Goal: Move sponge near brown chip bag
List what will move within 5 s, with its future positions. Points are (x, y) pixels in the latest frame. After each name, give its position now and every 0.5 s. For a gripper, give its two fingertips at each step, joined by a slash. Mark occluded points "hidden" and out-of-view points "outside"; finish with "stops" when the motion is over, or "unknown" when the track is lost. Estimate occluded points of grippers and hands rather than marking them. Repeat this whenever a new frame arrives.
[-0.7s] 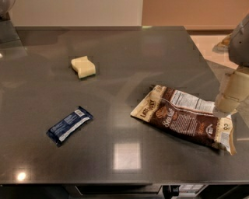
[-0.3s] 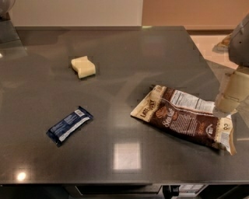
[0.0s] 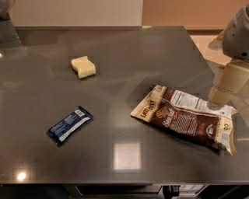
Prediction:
robot gripper: (214, 107)/(211, 46) (192, 93)/(195, 39) (169, 84)/(176, 38) (144, 77)/(155, 38) (119, 71)/(135, 38) (107, 69)/(127, 41) (95, 67)/(119, 43) (84, 66)/(111, 46) (78, 68)/(106, 47) (74, 71)/(102, 48) (73, 73)/(100, 51)

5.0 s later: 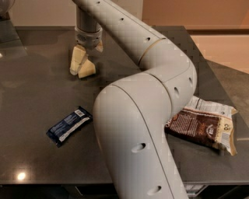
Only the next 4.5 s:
yellow sponge: (84, 67) (84, 67) (84, 67) (86, 65) (92, 65) (100, 67) (112, 73) (126, 80) (132, 83) (135, 83)
robot gripper: (73, 73)/(100, 51) (75, 75)/(100, 52) (79, 77)/(98, 58) (86, 74)/(96, 62) (94, 73)/(101, 64) (105, 75)/(111, 65) (118, 82)/(124, 72) (132, 89)/(137, 78) (137, 93)/(144, 80) (137, 95)/(146, 80)

